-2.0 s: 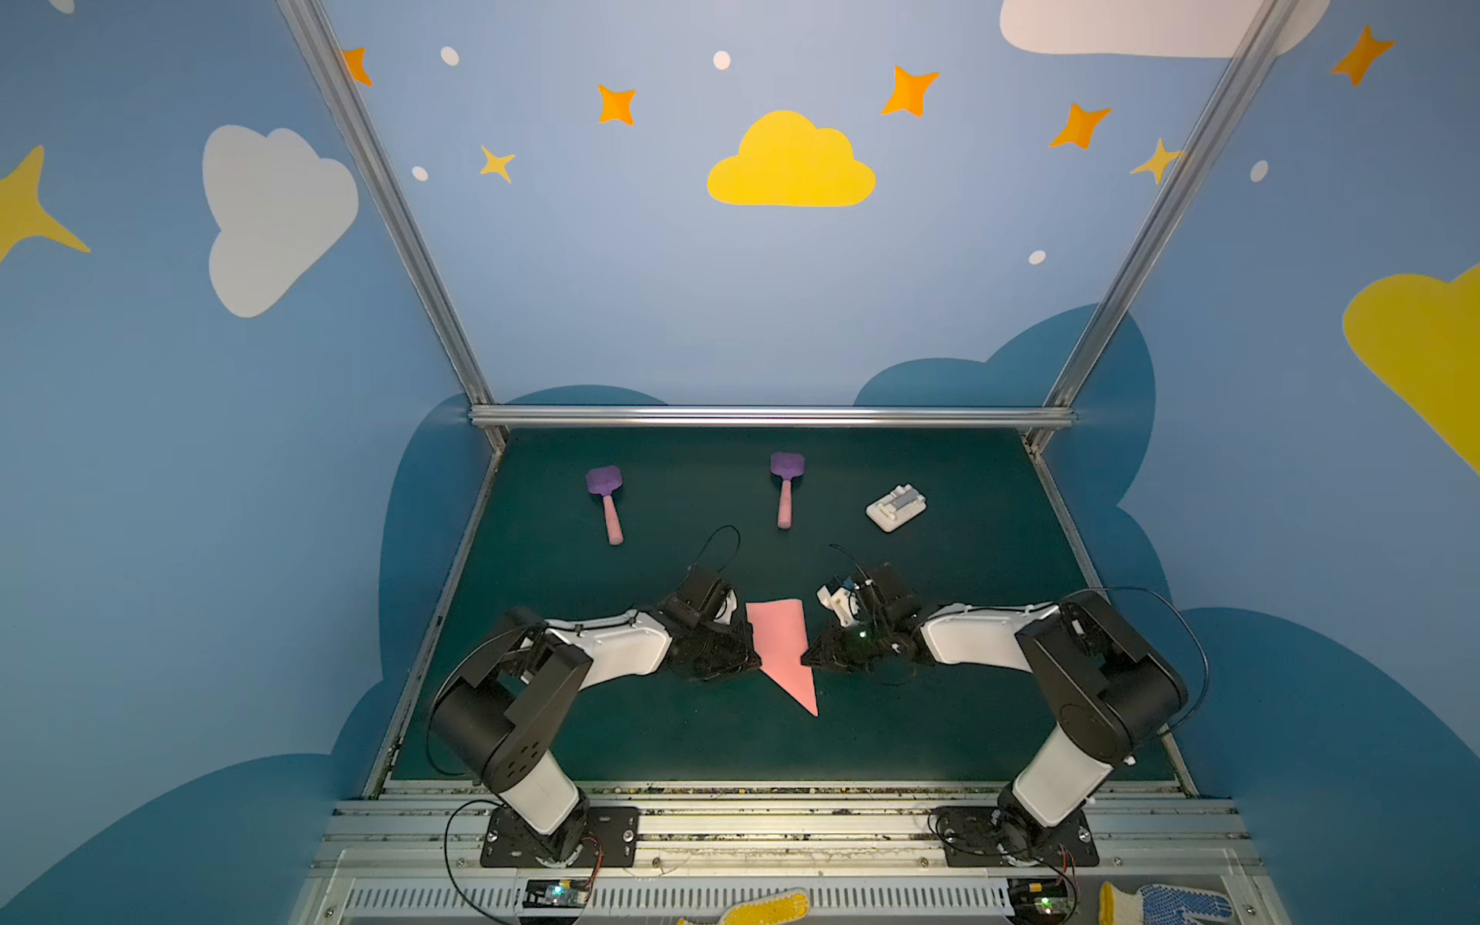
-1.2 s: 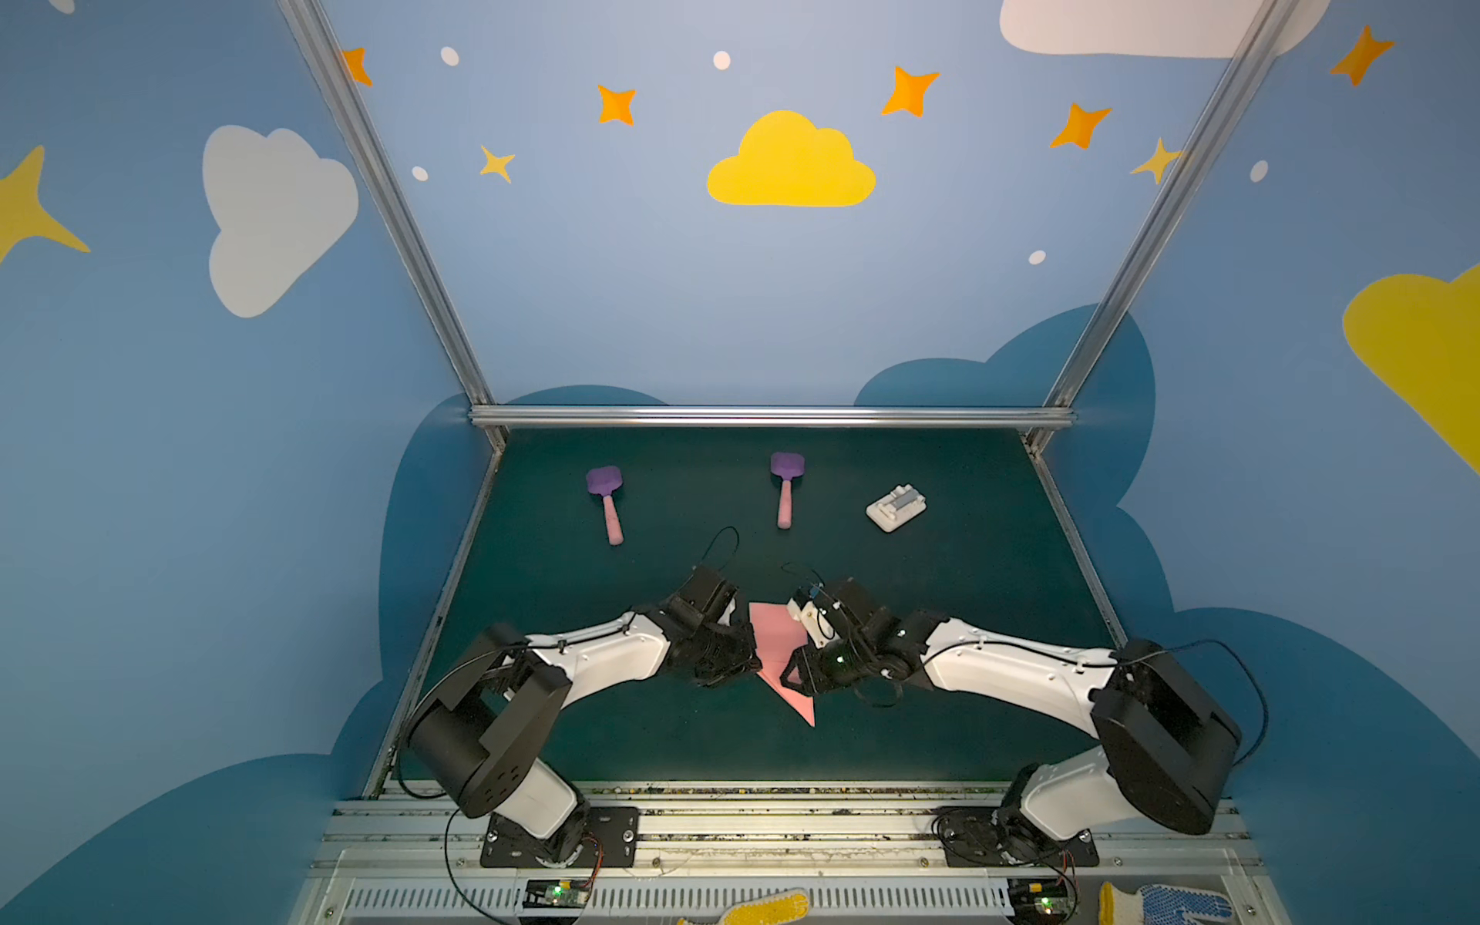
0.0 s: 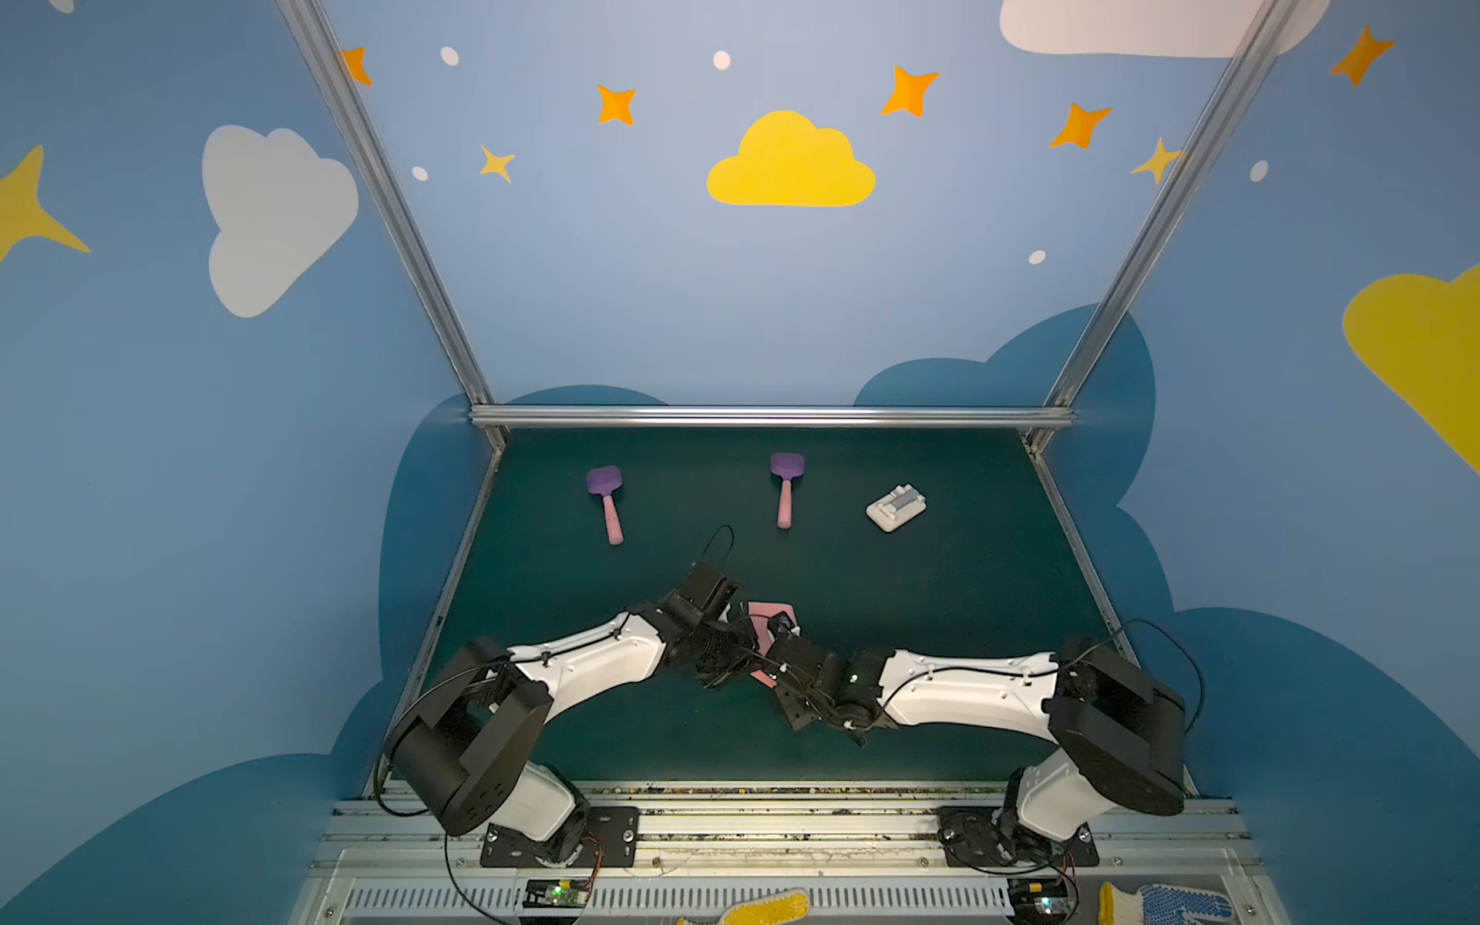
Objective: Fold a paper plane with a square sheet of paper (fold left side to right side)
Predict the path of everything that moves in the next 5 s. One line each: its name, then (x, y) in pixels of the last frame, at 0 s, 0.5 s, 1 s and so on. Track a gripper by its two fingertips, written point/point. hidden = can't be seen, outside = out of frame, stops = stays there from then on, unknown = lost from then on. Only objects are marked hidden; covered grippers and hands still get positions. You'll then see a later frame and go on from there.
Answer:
robot's left gripper: (765, 662)/(765, 662) (766, 663)/(766, 663) (756, 651)/(776, 641) (733, 654)/(758, 643) (739, 661)/(774, 642) (750, 655)/(784, 636) (767, 646)/(775, 641) stops

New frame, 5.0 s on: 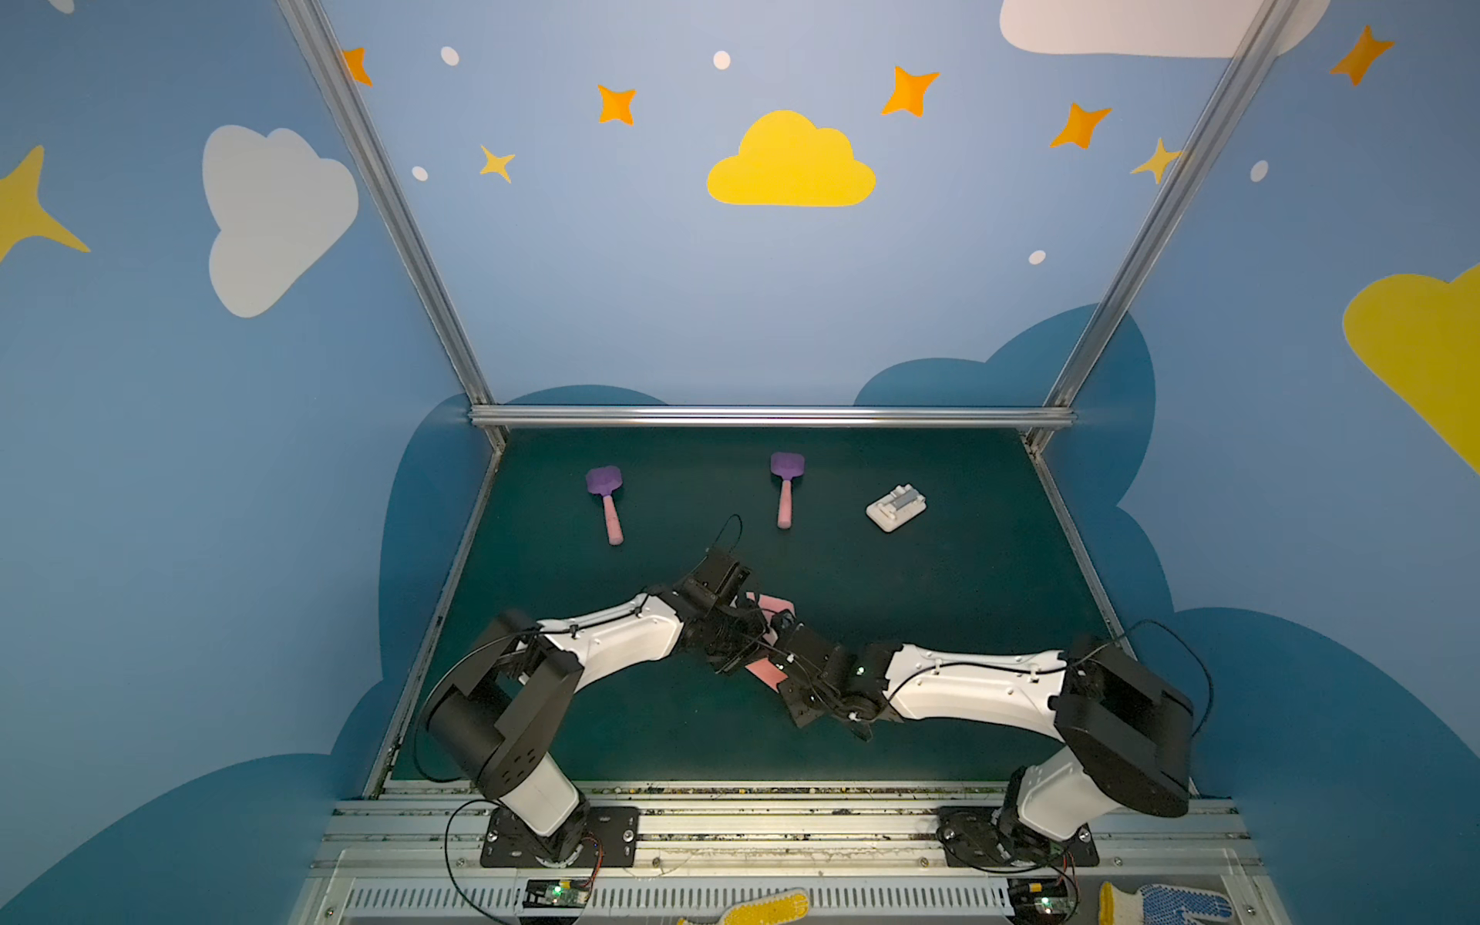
robot's left gripper: (772, 650)/(772, 650) (763, 654)/(776, 645) (752, 649)/(763, 643) (759, 640)/(787, 630) (764, 632)/(798, 621) (786, 647)/(805, 643) (781, 645)/(805, 642) (775, 636)/(803, 633) (760, 625)/(773, 622) (800, 656)/(804, 656) (816, 652)/(820, 652)

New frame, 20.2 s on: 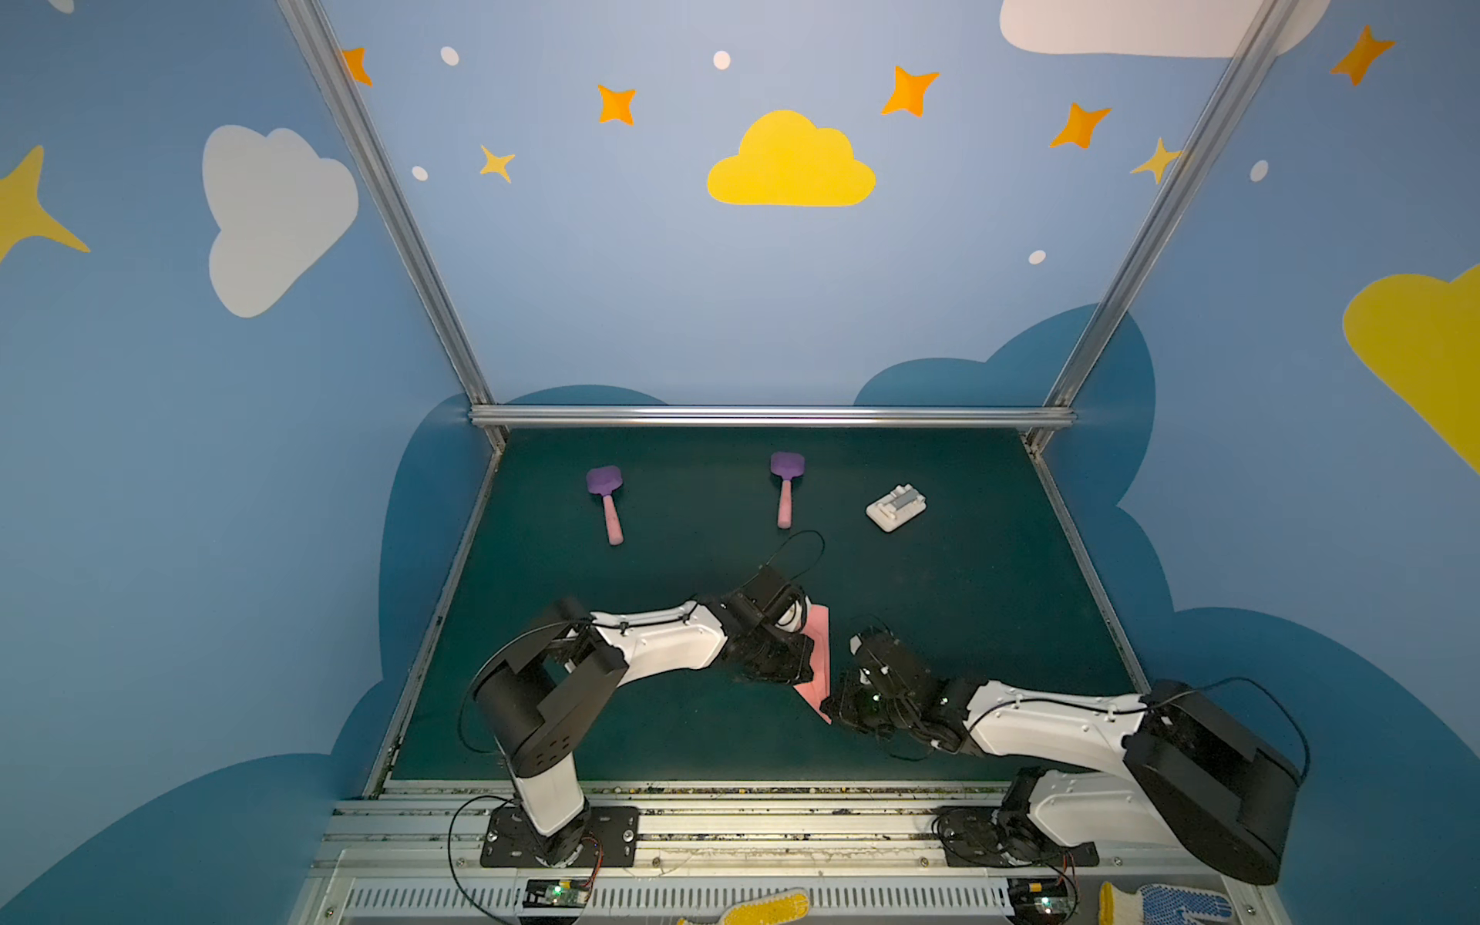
robot's left gripper: (812, 676)/(812, 676) (816, 691)/(816, 691) (819, 690)/(819, 690) (815, 677)/(815, 677) (801, 650)/(801, 650) (792, 630)/(792, 630) (780, 610)/(780, 610) (751, 575)/(751, 575) (803, 623)/(803, 623) (804, 642)/(804, 642) (804, 641)/(804, 642)

